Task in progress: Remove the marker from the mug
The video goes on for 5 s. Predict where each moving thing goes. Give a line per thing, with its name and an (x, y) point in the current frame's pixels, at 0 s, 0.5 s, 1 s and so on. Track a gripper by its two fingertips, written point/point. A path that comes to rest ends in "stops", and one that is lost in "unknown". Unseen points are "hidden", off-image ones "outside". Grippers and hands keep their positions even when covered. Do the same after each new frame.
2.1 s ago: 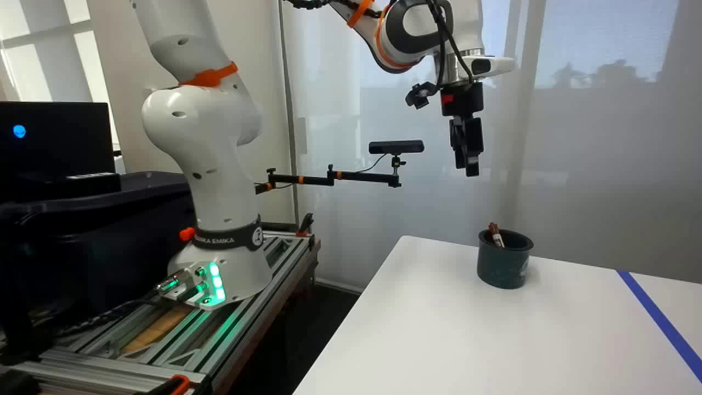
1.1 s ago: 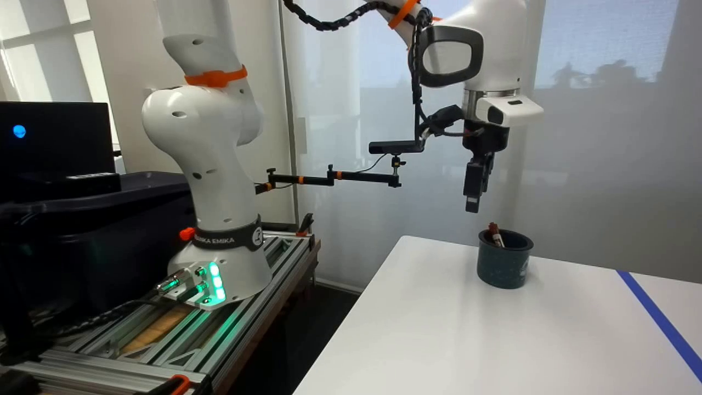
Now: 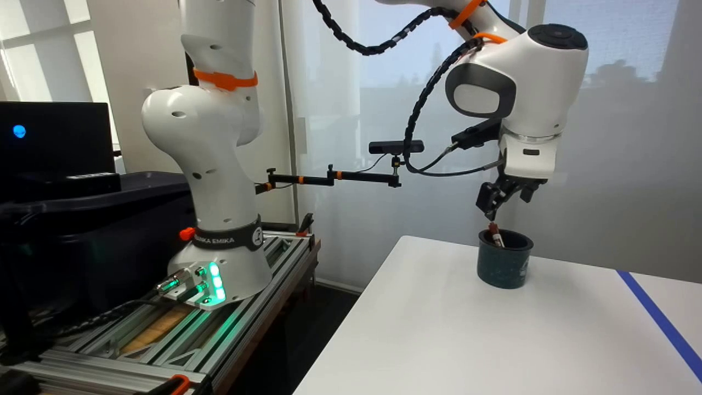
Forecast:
red and white marker: (502, 249) (502, 249) (502, 249) (502, 249) (502, 249) (502, 249) (502, 249) (504, 249) (506, 235) (515, 214) (523, 228)
gripper: (490, 218)/(522, 201) (483, 216)/(517, 202) (483, 227)/(511, 218) (490, 230)/(507, 224) (489, 233)/(504, 229) (491, 232)/(504, 229) (491, 235)/(503, 232) (491, 238)/(499, 236) (494, 226)/(502, 225) (501, 199)/(510, 197) (515, 199)/(525, 195)

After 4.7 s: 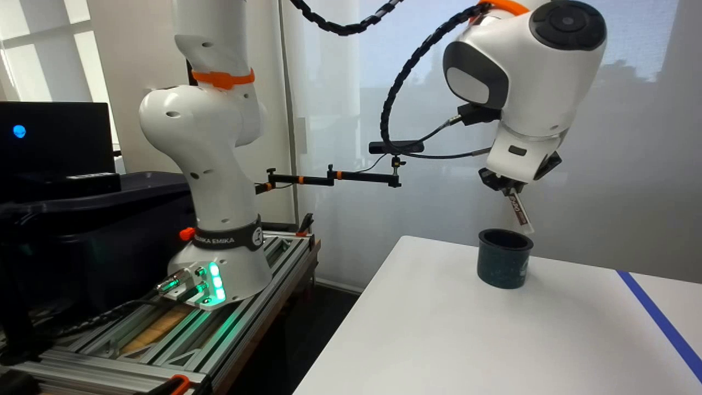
red and white marker: (519, 208) (525, 238) (523, 272) (507, 306) (500, 319) (502, 318) (506, 317) (511, 318) (516, 319) stops
gripper: (504, 193)/(513, 191) (517, 211)/(528, 208) (507, 256)/(518, 253) (489, 288)/(500, 286) (484, 300)/(495, 299) (482, 302)/(497, 300) (471, 295)/(513, 287) (474, 271)/(516, 253) (476, 224)/(502, 206) (486, 185)/(493, 172) (491, 181)/(495, 168)

